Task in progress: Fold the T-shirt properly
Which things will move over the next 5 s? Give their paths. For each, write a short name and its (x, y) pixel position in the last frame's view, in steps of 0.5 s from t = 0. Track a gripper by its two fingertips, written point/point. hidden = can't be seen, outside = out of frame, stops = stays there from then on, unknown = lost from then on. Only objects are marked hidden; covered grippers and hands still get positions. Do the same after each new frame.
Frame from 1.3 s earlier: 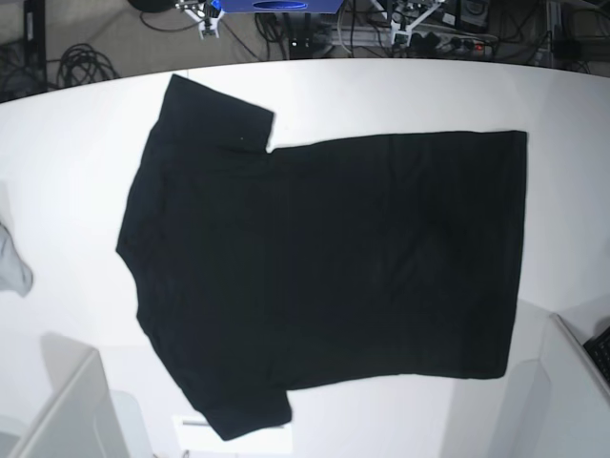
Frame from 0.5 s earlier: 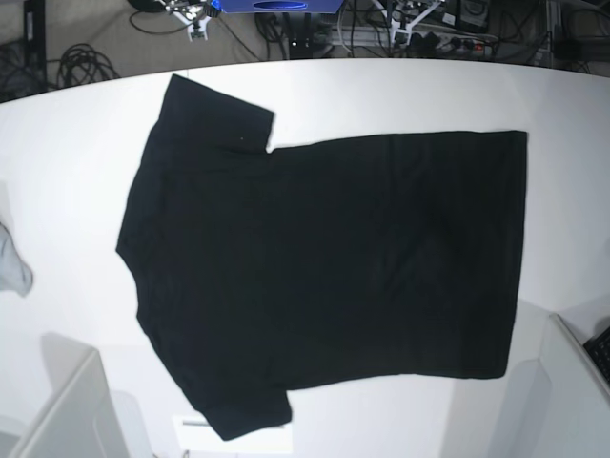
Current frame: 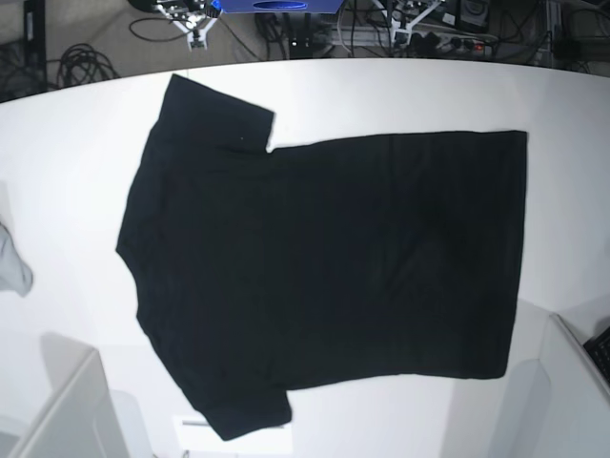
robot's left gripper: (394, 8)/(394, 8) outside outside (431, 6)/(431, 6) (487, 44)/(486, 44) (541, 95)/(540, 95) (557, 102)/(532, 106) (566, 100)/(544, 105) (570, 115)/(549, 120) (566, 126)/(544, 132) (548, 134)/(531, 145)
robot's right gripper: (204, 13)/(204, 13) (198, 1)/(198, 1) outside (131, 14)/(131, 14) (100, 71)/(99, 71) (146, 125)/(145, 124) (158, 153)/(133, 142) (163, 140)/(141, 126) (187, 133)/(163, 122) (179, 129)/(178, 129) (179, 131)/(178, 131)

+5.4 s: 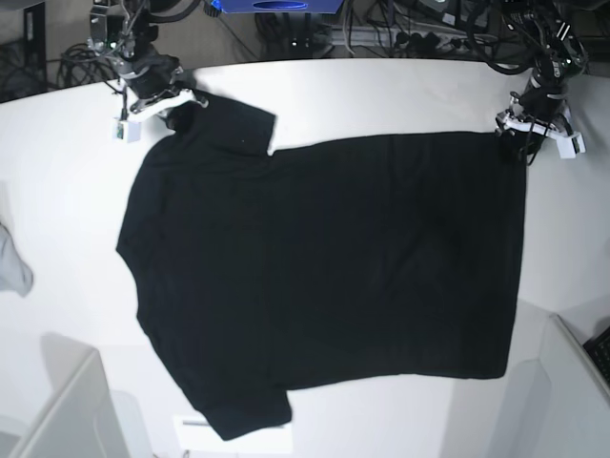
black T-shirt: (312, 258) (315, 250) (319, 243) (322, 252) (326, 260) (329, 268) (329, 273) (329, 279) stops
robot's left gripper: (524, 154)/(507, 163) (518, 154)/(517, 154) (525, 134)/(525, 134) (531, 120)/(530, 120) (542, 151)/(542, 152) (544, 182)/(543, 183) (536, 199)/(535, 199) (540, 208)/(539, 209) (538, 222)/(538, 222) (540, 226)/(539, 226) (570, 215)/(533, 235)
robot's right gripper: (178, 130)/(178, 130) (177, 134)/(176, 133) (165, 113)/(164, 113) (165, 112)/(164, 112) (163, 171)/(162, 171) (173, 226)/(172, 226) (175, 250)/(175, 249) (197, 274)/(197, 273) (194, 279)/(193, 279) (193, 279)/(192, 279) (142, 264)/(127, 250)

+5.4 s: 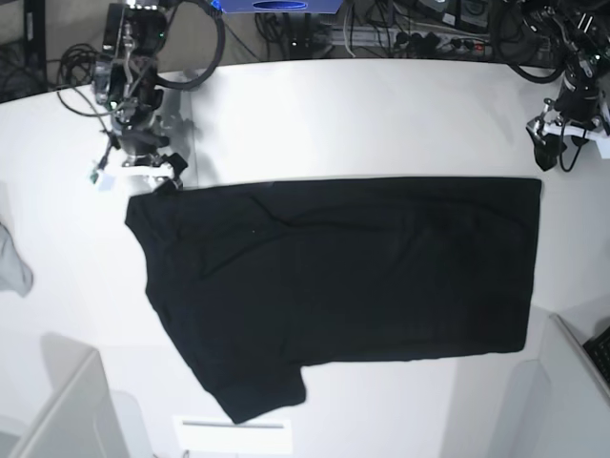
black T-shirt: (327, 281) (327, 281) (327, 281) (327, 281) (327, 280) (328, 268) (331, 239) (335, 210) (336, 190) (336, 183) (331, 178)
robot's left gripper: (573, 151)/(543, 171) (567, 149)/(538, 170) (551, 176)/(529, 201) (550, 187)/(529, 208) (528, 201)/(527, 203) (540, 197)/(539, 199) (551, 182)/(550, 183) (552, 140)/(551, 140) (564, 122)/(563, 123) (562, 112)/(560, 113) (592, 113)/(565, 127)
robot's right gripper: (159, 199)/(141, 176) (150, 219)/(132, 197) (150, 221)/(133, 198) (150, 221)/(133, 199) (144, 213)/(142, 211) (147, 216)/(145, 214) (121, 199)/(120, 197) (126, 139)/(125, 137) (127, 114)/(125, 112) (126, 109)/(124, 107) (113, 120)/(102, 100)

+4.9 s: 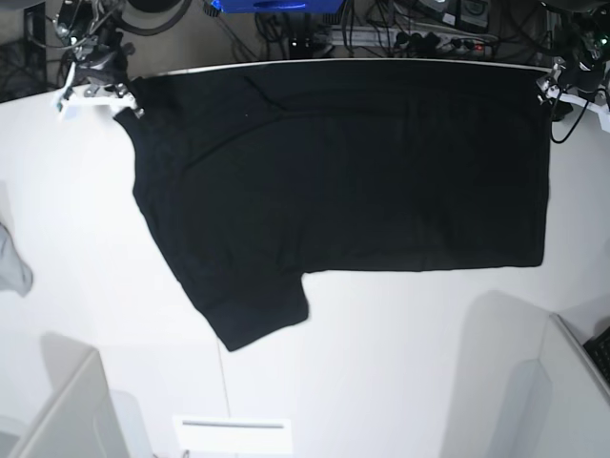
robot's left gripper: (579, 106)/(552, 120) (601, 137)/(583, 147) (588, 146)/(587, 146) (588, 145)/(588, 145) (588, 145)/(588, 145) (588, 145)/(588, 145) outside/(598, 190) (594, 245)/(567, 256) (558, 269)/(529, 274) (551, 262)/(522, 268) (540, 262)/(525, 265)
robot's right gripper: (126, 117)/(114, 97) (138, 192)/(121, 180) (174, 276)/(154, 266) (197, 316)/(169, 306) (207, 309)/(177, 304) (193, 305)/(193, 305) stops

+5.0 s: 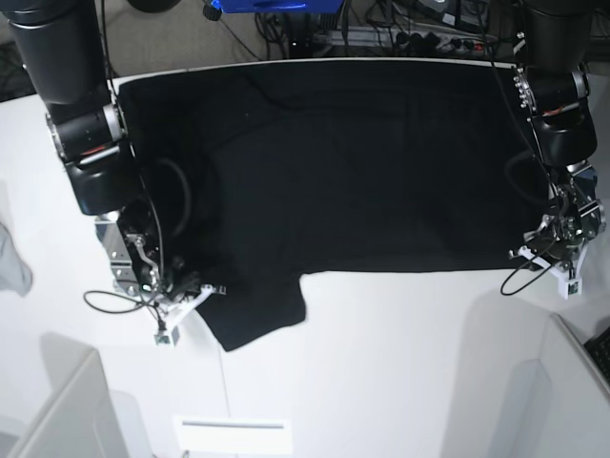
black T-shirt: (331, 178) (332, 176) (333, 174) (334, 170) (335, 155) (335, 147) (335, 139) (335, 132) stops
robot's left gripper: (540, 262)/(525, 265) (533, 265)/(532, 265) (550, 261)/(548, 261) (561, 242)/(560, 243) (562, 222)/(560, 222) (567, 215)/(566, 215) (563, 192)/(561, 192) (561, 180)/(560, 180) (556, 152)/(555, 152) stops
robot's right gripper: (191, 305)/(191, 305) (186, 305)/(186, 305) (182, 316)/(182, 315) (162, 300)/(162, 300) (138, 267)/(138, 267) (132, 218)/(131, 217) (133, 199)/(133, 198) (143, 159)/(143, 158) (135, 149)/(134, 149) (135, 142)/(135, 141) (142, 137)/(134, 131)

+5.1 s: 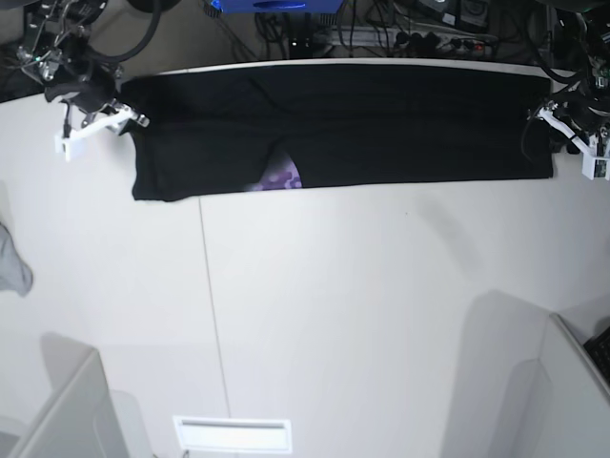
black T-shirt: (335, 129) (335, 129) (331, 129) (328, 130) (327, 140) (327, 156) (326, 171) (326, 175) (326, 175) (331, 174) (342, 172)
robot's left gripper: (563, 152)/(546, 151) (564, 150)/(560, 150) (559, 151)/(558, 151) (554, 151)/(554, 151) (519, 154)/(518, 154) (514, 190)/(514, 190) (552, 187)/(551, 187) (576, 165)/(529, 167) (548, 177)/(507, 184) (533, 180)/(516, 183) (546, 181)/(542, 181)
robot's right gripper: (144, 140)/(131, 130) (156, 181)/(155, 181) (143, 189)/(143, 188) (148, 193)/(148, 192) (163, 152)/(162, 151) (161, 195)/(160, 195) (166, 190)/(166, 189) (188, 187)/(188, 187) (189, 187)/(189, 186) (189, 184)/(188, 184) (195, 190)/(194, 190)

